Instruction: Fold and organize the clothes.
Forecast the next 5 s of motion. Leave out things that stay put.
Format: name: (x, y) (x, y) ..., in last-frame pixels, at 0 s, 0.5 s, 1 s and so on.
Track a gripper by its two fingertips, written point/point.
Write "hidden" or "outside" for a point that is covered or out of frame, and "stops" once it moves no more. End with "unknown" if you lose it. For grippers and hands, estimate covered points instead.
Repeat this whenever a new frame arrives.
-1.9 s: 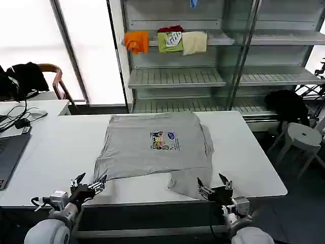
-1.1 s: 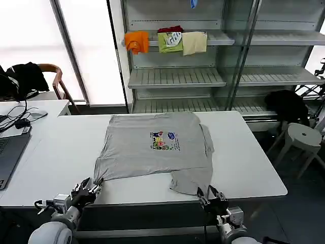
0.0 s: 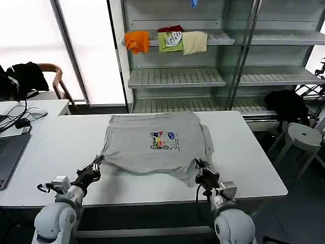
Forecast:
gray printed T-shirt: (158, 145) (157, 136) (156, 135) (156, 135) (156, 135) (156, 135) (156, 135) (157, 135) (157, 137) (156, 145) (154, 156)
robot's left gripper: (101, 156)/(101, 156) (102, 137)/(102, 137) (101, 134)/(102, 134) (97, 135)/(111, 133) (94, 137)/(109, 135) (98, 144)/(113, 144) (97, 147)/(113, 147) (105, 151)/(105, 151) (105, 152)/(105, 152) (97, 156)/(97, 156) (89, 174)/(89, 174)
robot's right gripper: (194, 149)/(194, 149) (187, 127)/(187, 127) (190, 121)/(190, 121) (187, 118)/(202, 117) (188, 119)/(203, 118) (198, 137)/(213, 136) (208, 145)/(211, 145) (209, 147)/(209, 147) (208, 150)/(208, 150) (209, 159)/(209, 159) (211, 176)/(211, 176)

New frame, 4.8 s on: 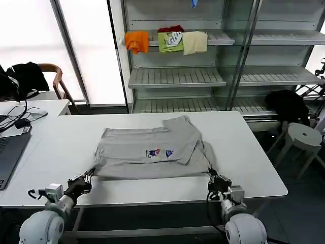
gray printed T-shirt: (155, 151) (152, 162) (150, 164) (149, 164) (149, 164) (149, 164) (149, 164) (149, 164) stops
robot's left gripper: (94, 167)/(94, 167) (87, 183)/(88, 183) (70, 180)/(90, 179) (76, 150)/(95, 150) (93, 132)/(109, 132) (97, 133)/(112, 134) (94, 135)/(109, 136) (103, 139)/(103, 139) (104, 137)/(105, 137) (102, 130)/(103, 130) (98, 138)/(98, 138)
robot's right gripper: (210, 169)/(210, 169) (210, 184)/(210, 184) (210, 175)/(230, 173) (195, 138)/(213, 135) (185, 122)/(199, 120) (180, 127)/(193, 124) (179, 128)/(189, 126) (182, 128)/(182, 128) (183, 124)/(183, 124) (180, 121)/(180, 121) (192, 131)/(192, 131)

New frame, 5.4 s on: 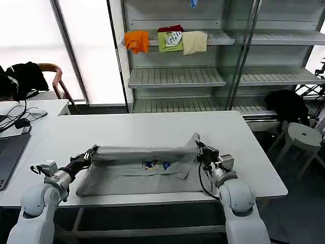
gray printed T-shirt: (147, 169) (147, 174) (149, 175) (150, 175) (150, 175) (142, 173) (108, 169) (85, 166) (106, 169) stops
robot's left gripper: (95, 146)/(96, 146) (89, 156)/(103, 157) (84, 159)/(99, 160) (81, 167)/(98, 167) (91, 171)/(92, 171) (91, 170)/(91, 170) (54, 153)/(54, 153) (30, 136)/(30, 136) (94, 147)/(94, 147) (116, 155)/(133, 159) (128, 162)/(144, 167)
robot's right gripper: (197, 140)/(197, 140) (191, 155)/(207, 151) (199, 161)/(216, 156) (219, 150)/(238, 148) (224, 143)/(242, 143) (226, 142)/(245, 142) (228, 144)/(246, 144) (220, 145)/(238, 144) (221, 148)/(239, 147) (215, 148)/(233, 147) (211, 149)/(228, 148)

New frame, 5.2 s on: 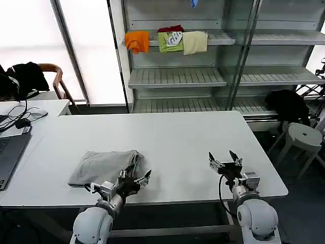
gray printed T-shirt: (107, 171) (107, 171) (107, 171) (107, 171) (99, 169) (90, 167) (62, 159) (39, 151) (77, 156) (121, 156) (142, 157)
robot's left gripper: (133, 164)/(149, 169) (106, 150)/(124, 153) (70, 153)/(88, 153) (70, 162)/(87, 162) (82, 167)/(83, 167) (82, 166)/(82, 166) (40, 149)/(40, 149) (13, 124)/(14, 124) (86, 147)/(86, 148) (133, 144)/(146, 149) (160, 140)/(177, 146)
robot's right gripper: (211, 150)/(228, 149) (211, 150)/(228, 148) (209, 151)/(227, 149) (209, 151)/(227, 149) (209, 150)/(227, 148) (210, 150)/(228, 148) (212, 151)/(229, 149) (211, 153)/(229, 151) (216, 155)/(234, 154) (213, 155)/(231, 153) (200, 152)/(217, 151)

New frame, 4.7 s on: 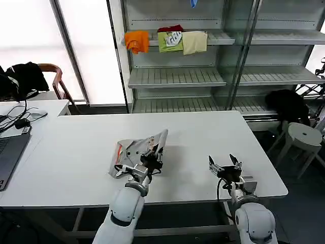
gray printed T-shirt: (138, 156) (146, 158) (149, 158) (153, 158) (156, 158) (158, 158) stops
robot's left gripper: (148, 142)/(165, 148) (160, 133)/(178, 140) (131, 133)/(150, 137) (105, 142)/(123, 144) (97, 148)/(115, 150) (94, 155)/(112, 156) (89, 160)/(107, 160) (91, 161)/(109, 161) (89, 161)/(107, 161) (77, 155)/(95, 153) (67, 150)/(86, 148)
robot's right gripper: (211, 154)/(229, 152) (187, 150)/(203, 149) (171, 155)/(172, 155) (175, 154)/(175, 154) (183, 147)/(189, 149) (183, 145)/(199, 146) (167, 148)/(182, 144) (167, 158)/(182, 153) (181, 148)/(197, 144) (217, 151)/(235, 148) (219, 151)/(237, 148)

